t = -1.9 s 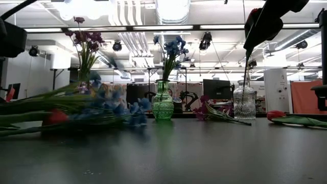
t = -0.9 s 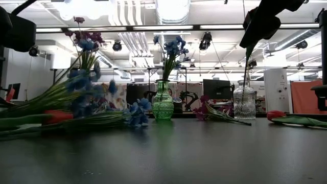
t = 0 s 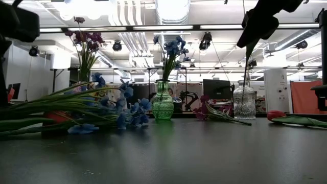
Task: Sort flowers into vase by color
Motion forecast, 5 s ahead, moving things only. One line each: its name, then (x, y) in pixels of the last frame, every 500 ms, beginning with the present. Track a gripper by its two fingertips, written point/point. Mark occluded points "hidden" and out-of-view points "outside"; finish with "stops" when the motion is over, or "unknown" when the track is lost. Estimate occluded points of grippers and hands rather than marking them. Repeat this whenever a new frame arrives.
blue flower bunch: (75, 103) (74, 102) (73, 80) (46, 19) (75, 9) (120, 15) (148, 18) (147, 18) (172, 18) (170, 15) (167, 19)
left gripper: (7, 110)/(3, 108) (9, 110)/(5, 108) (16, 93)/(12, 94) outside outside outside (154, 2)/(151, 0) (155, 2)/(152, 0) (142, 8)/(141, 4) (123, 17)/(124, 11) (111, 23)/(114, 16)
right gripper: (237, 45)/(241, 48) (237, 45)/(241, 48) (236, 45)/(240, 48) (222, 43)/(226, 45) (200, 28)/(204, 30) (177, 10)/(182, 12) (160, 0)/(165, 2) (157, 0)/(161, 1) (172, 1)/(176, 2) (168, 14)/(172, 17) (163, 28)/(168, 31)

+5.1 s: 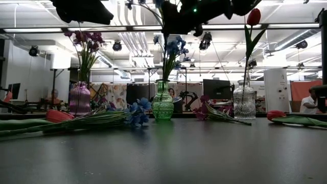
blue flower bunch: (166, 21) (164, 35) (164, 43) (164, 51) (162, 62) stops
left gripper: (110, 24)/(114, 16) (110, 24)/(114, 16) (110, 24)/(114, 16) (110, 24)/(114, 16) (110, 24)/(114, 16) (111, 24)/(114, 16) (112, 20)/(115, 9) (112, 18)/(114, 6) (112, 15)/(113, 5) (116, 6)/(114, 2) (117, 6)/(115, 2)
right gripper: (162, 31)/(167, 34) (161, 41)/(166, 44) (161, 47)/(166, 49) (161, 51)/(166, 54) (163, 51)/(171, 55) (174, 42)/(186, 48) (195, 38)/(205, 48) (247, 51)/(258, 59) (303, 75)/(315, 79) (302, 117)/(319, 116) (298, 124)/(303, 123)

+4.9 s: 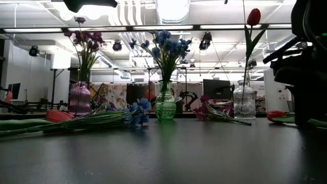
red tulip: (298, 120) (288, 107) (264, 70) (236, 26) (230, 25) (226, 24) (233, 22) (238, 25) (238, 29) (238, 32) (239, 35)
right gripper: (299, 126)/(305, 125) (290, 113)/(296, 114) (261, 67)/(265, 68) (225, 11)/(229, 12) (221, 9)/(225, 11) (220, 7)/(224, 9) (230, 6)/(234, 8) (235, 12)/(240, 13) (235, 14)/(239, 16) (234, 16)/(239, 18) (235, 19)/(240, 21)

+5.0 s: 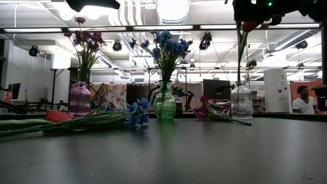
red tulip: (239, 35) (239, 37) (241, 51) (242, 58) stops
left gripper: (120, 7)/(118, 3) (120, 7)/(118, 3) (120, 7)/(118, 3) (106, 21)/(105, 18) (84, 45)/(84, 42) (61, 68)/(63, 66) (56, 60)/(58, 58) (61, 58)/(65, 58) (72, 81)/(82, 81) (76, 106)/(88, 107) (75, 120)/(86, 119)
right gripper: (235, 19)/(240, 21) (236, 20)/(240, 22) (232, 24)/(245, 26) outside outside outside outside outside outside outside outside

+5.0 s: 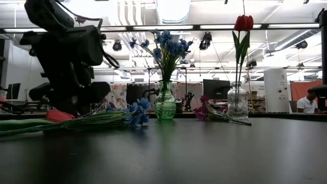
purple flower bunch: (95, 111) (95, 111) (101, 101) (107, 90) (111, 82) hidden hidden hidden hidden hidden hidden
left gripper: (75, 120)/(86, 119) (78, 121)/(82, 120) (74, 96)/(77, 96) (69, 71)/(73, 71) (65, 52)/(69, 52) outside outside outside outside outside outside

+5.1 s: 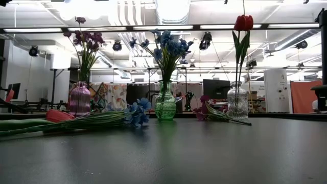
purple flower bunch: hidden hidden hidden hidden (182, 18) (182, 18) (169, 17) (127, 15) (85, 13) (84, 14) (83, 15)

